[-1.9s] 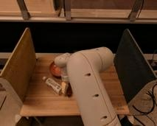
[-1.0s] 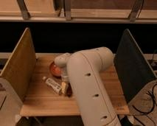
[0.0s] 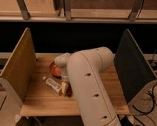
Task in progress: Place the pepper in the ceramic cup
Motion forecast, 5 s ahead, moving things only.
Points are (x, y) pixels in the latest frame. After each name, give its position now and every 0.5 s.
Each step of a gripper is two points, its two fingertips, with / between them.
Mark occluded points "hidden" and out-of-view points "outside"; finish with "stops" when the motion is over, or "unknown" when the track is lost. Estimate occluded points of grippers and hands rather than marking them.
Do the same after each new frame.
dark red pepper: (69, 89) (69, 89) (69, 89) (69, 89) (69, 89) (69, 89) (69, 89) (69, 89) (71, 85) (73, 79) (76, 72)
robot's right gripper: (65, 94)/(76, 85) (66, 93)/(76, 84) (66, 94)/(76, 84) (64, 94)/(74, 84) (65, 95)/(74, 84) (65, 94)/(73, 82) (65, 96)/(74, 85) (66, 94)/(72, 87) (70, 90)/(71, 90) (72, 86)/(72, 85) (74, 76)/(75, 75)

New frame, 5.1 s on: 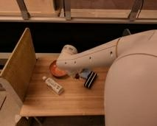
dark red pepper: (77, 71) (76, 71) hidden hidden hidden hidden (81, 50) (80, 51) (79, 53) (78, 54) (78, 56)
robot's right gripper: (75, 75)/(75, 74) (74, 74)/(75, 73) (79, 54)/(79, 53) (79, 53)/(80, 52) (84, 53)/(84, 53) (81, 52)/(81, 51) (81, 53)/(81, 52) (80, 55)/(81, 55) (78, 56)/(78, 55) (77, 57)/(78, 57) (76, 57)/(77, 57)

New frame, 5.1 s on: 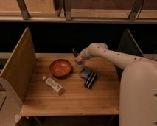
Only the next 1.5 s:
robot's right gripper: (76, 58)/(77, 57) (74, 60)/(78, 55) (73, 63)/(80, 53) (73, 63)/(80, 53)

